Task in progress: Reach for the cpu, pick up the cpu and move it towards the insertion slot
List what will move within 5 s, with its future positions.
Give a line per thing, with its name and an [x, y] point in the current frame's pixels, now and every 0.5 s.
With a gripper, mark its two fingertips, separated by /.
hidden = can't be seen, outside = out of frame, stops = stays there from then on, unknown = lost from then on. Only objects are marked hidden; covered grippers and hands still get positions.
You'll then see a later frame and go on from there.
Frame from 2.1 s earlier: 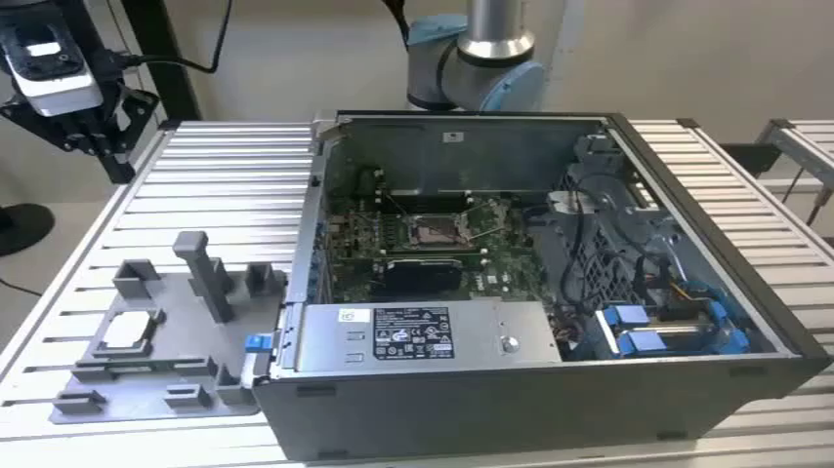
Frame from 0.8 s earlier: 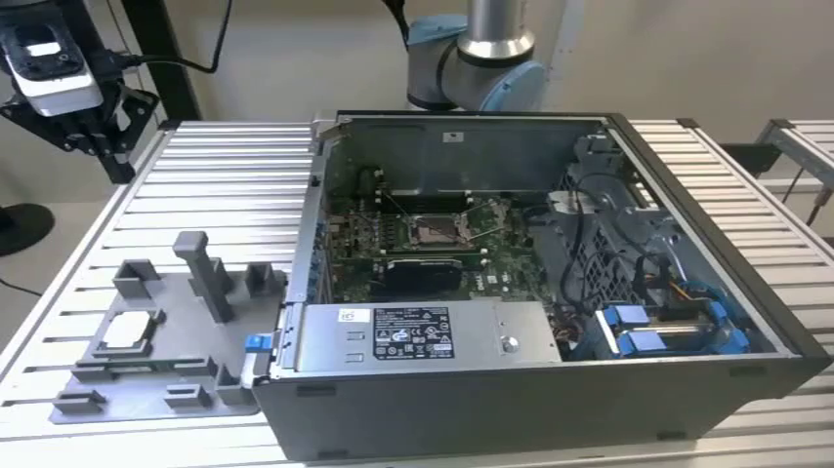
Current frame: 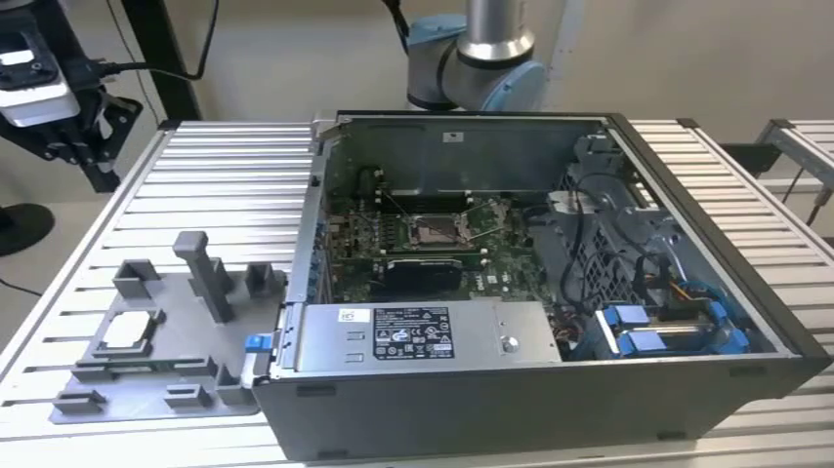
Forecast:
gripper: [108, 182]/[108, 182] [93, 187]/[93, 187] [81, 193]/[81, 193] [76, 199]/[76, 199] [75, 199]/[75, 199] [118, 190]/[18, 190] [117, 190]/[17, 190] [117, 190]/[17, 189] [117, 191]/[18, 191] [119, 195]/[21, 195] [121, 198]/[23, 198]

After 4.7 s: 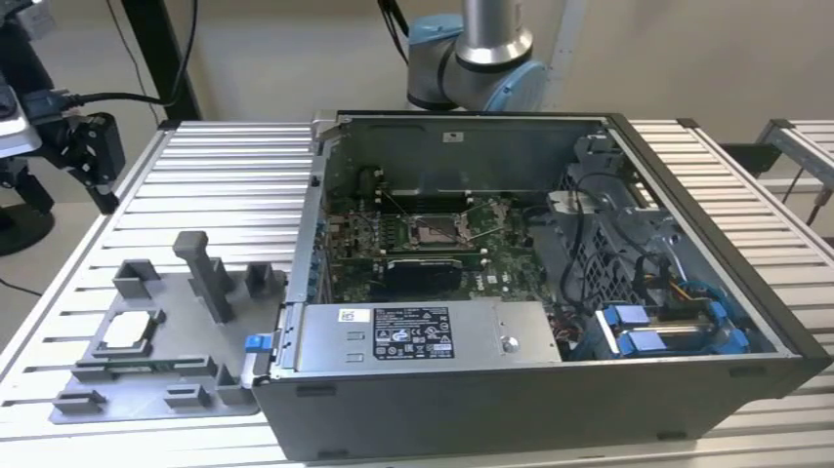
gripper: [121, 197]/[22, 197] [121, 198]/[23, 198] [122, 201]/[25, 201] [125, 207]/[30, 208] [127, 214]/[33, 214] [128, 219]/[35, 220] [130, 225]/[38, 226] [132, 231]/[42, 233] [134, 238]/[45, 239] [135, 246]/[47, 247] [136, 255]/[49, 257]

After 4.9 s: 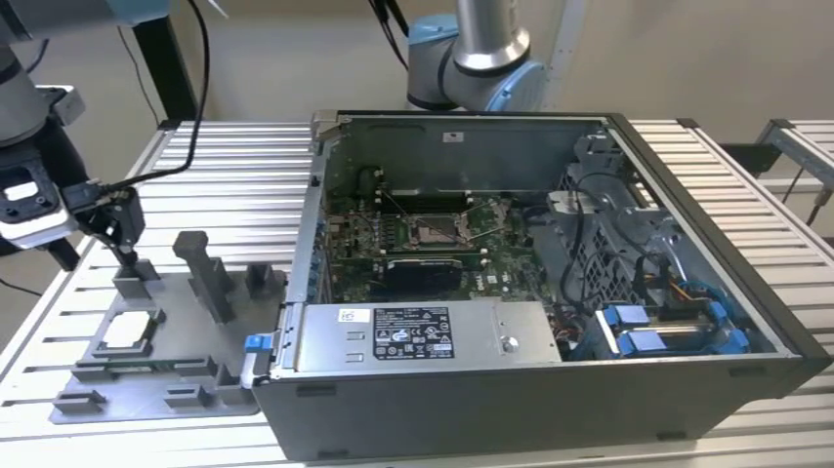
gripper: [136, 253]/[49, 254] [138, 262]/[51, 264] [139, 270]/[53, 272] [142, 276]/[57, 278] [144, 282]/[60, 284] [147, 286]/[64, 289] [149, 291]/[67, 294] [152, 296]/[71, 298] [154, 300]/[75, 303] [156, 306]/[77, 309] [155, 312]/[76, 314]

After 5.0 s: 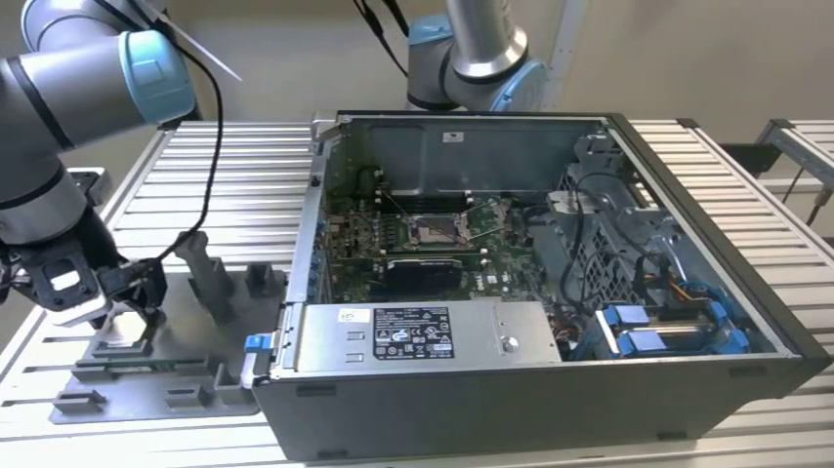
gripper: [155, 312]/[76, 314] [155, 316]/[76, 319] [156, 318]/[77, 321] [156, 320]/[77, 323] [155, 323]/[76, 326] [155, 323]/[76, 326] [155, 323]/[76, 326] [121, 330]/[121, 330] stops

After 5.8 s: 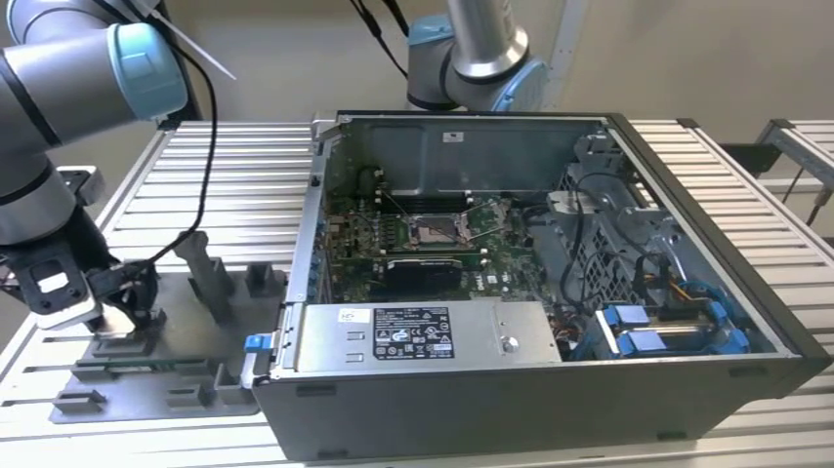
silver square CPU: [117, 320] [112, 315] [108, 310] [103, 306] [100, 302] [97, 298] [94, 294] [91, 291] [86, 286] [82, 282] [78, 277]
gripper: [114, 321]/[114, 321] [111, 317]/[111, 317] [108, 312]/[108, 312] [104, 308]/[104, 308] [100, 304]/[100, 304] [97, 299]/[97, 299] [95, 297]/[95, 297] [92, 293]/[92, 293] [90, 289]/[90, 289] [86, 285]/[86, 285] [84, 281]/[84, 281]

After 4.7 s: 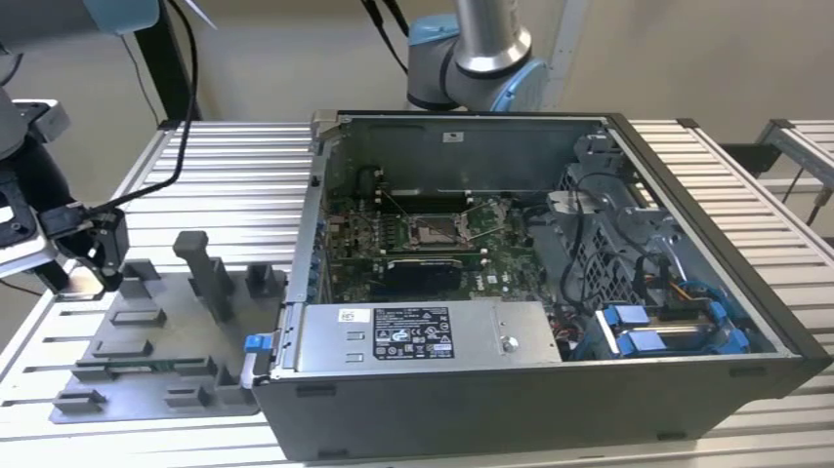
silver square CPU: [81, 281] [76, 275] [71, 270] [67, 266] [63, 261] [56, 254] [49, 246] [41, 238] [33, 229] [26, 221] [20, 212]
gripper: [85, 283]/[85, 283] [82, 279]/[82, 279] [76, 271]/[76, 271] [74, 267]/[74, 267] [70, 262]/[70, 262] [65, 255]/[65, 255] [60, 248]/[60, 248] [54, 240]/[54, 240] [47, 230]/[47, 230] [41, 221]/[41, 221] [34, 211]/[34, 211]

